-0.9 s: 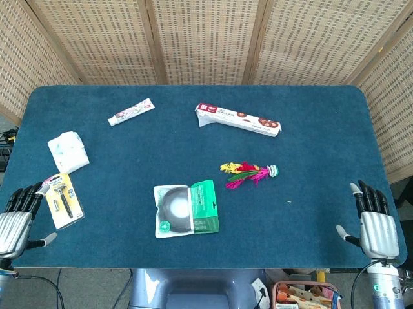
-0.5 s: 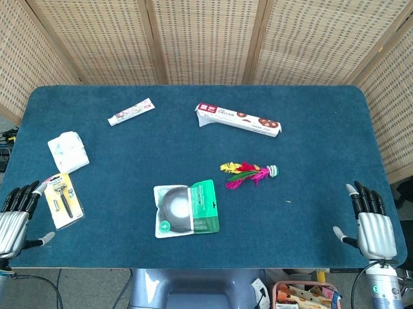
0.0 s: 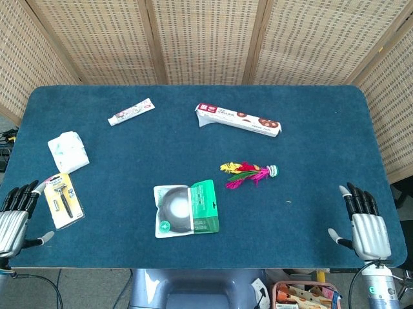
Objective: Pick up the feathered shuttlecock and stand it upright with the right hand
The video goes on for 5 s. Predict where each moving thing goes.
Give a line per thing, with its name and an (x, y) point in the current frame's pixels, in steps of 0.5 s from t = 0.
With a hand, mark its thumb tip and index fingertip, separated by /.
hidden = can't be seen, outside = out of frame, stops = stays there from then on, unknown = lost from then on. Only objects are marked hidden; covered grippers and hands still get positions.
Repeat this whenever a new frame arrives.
right robot hand: (328, 229)/(340, 186) (320, 228)/(330, 185) (275, 202)/(277, 170) (237, 195)/(240, 167) (229, 188)/(232, 162) (232, 184)/(234, 161) (233, 182)/(235, 162) (234, 182)/(235, 163) (237, 180)/(239, 163) (240, 178)/(240, 165) (241, 178)/(241, 169)

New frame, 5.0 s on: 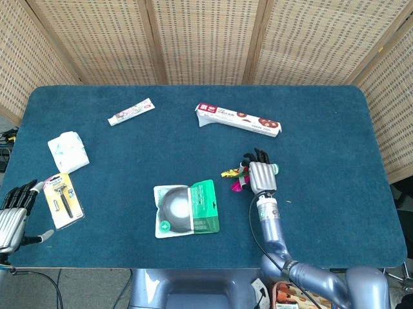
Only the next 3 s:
colorful feathered shuttlecock: (251, 174) (247, 171) (251, 165) (252, 158) (246, 155) stops
right robot hand: (241, 178)/(241, 169) (241, 173)/(240, 164) (249, 166)/(249, 158) (262, 158)/(262, 153) (262, 156)/(263, 144) (270, 153)/(285, 120) (305, 194)/(314, 158)

